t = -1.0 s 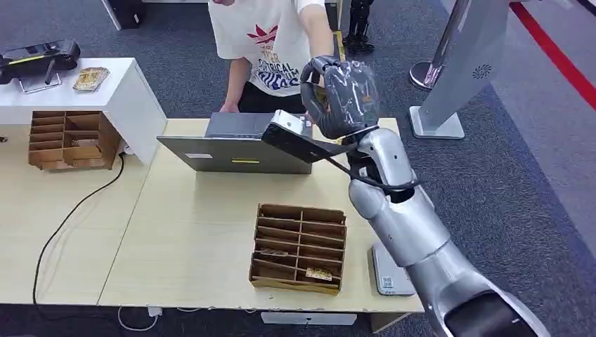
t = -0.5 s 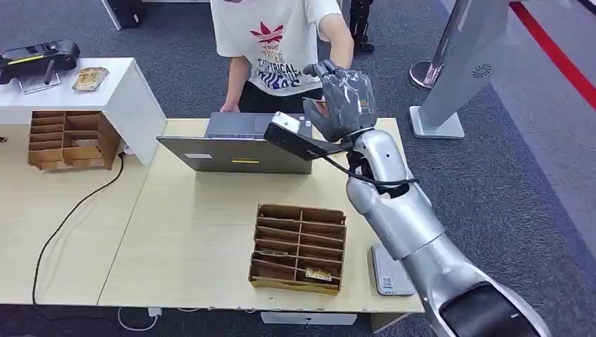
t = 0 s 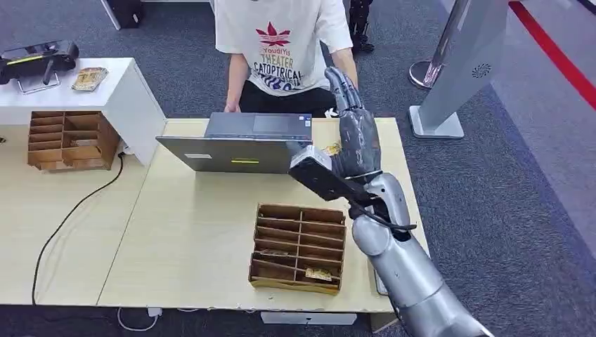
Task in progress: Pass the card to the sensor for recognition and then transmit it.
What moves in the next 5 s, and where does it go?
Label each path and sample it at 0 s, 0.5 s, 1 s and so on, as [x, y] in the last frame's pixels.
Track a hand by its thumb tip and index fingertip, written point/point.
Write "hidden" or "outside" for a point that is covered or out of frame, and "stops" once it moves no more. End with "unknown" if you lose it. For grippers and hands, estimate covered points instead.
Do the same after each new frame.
yellow printed card: hidden hidden [366, 168] [367, 166] [370, 167] [370, 167] [364, 172] [359, 177] [354, 182] hidden hidden
grey five-fingered robot hand: [329, 156]/[329, 69] [366, 182]/[326, 109] [359, 214]/[279, 152] [348, 227]/[261, 171] [396, 265]/[308, 195] [425, 290]/[337, 205] [416, 288]/[328, 207] [407, 286]/[319, 209] [398, 284]/[310, 211] [383, 270]/[295, 206] [368, 255]/[281, 200]
human hand on the right: [344, 117]/[354, 128] [352, 150]/[365, 157] [357, 161]/[371, 162] [359, 160]/[373, 160] [361, 163]/[374, 161] [362, 162]/[375, 161] [363, 164]/[372, 168] [363, 166]/[368, 175] [364, 168]/[365, 182] [349, 190]/[354, 201] [335, 211]/[342, 221]

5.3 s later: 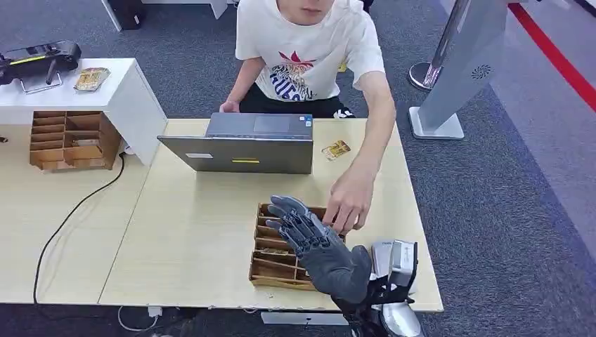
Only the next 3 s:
yellow printed card: [335, 150] [337, 142] [324, 113] [302, 105] [278, 103] stops
grey five-fingered robot hand: [359, 247]/[272, 196] [359, 246]/[270, 196] [357, 244]/[268, 196] [374, 254]/[288, 199] [397, 266]/[314, 203] [401, 269]/[317, 204] [404, 272]/[320, 206]
human hand on the right: [326, 223]/[335, 233] [324, 139]/[335, 159] [318, 105]/[325, 117] [302, 102]/[304, 115] [282, 103]/[281, 119] stops

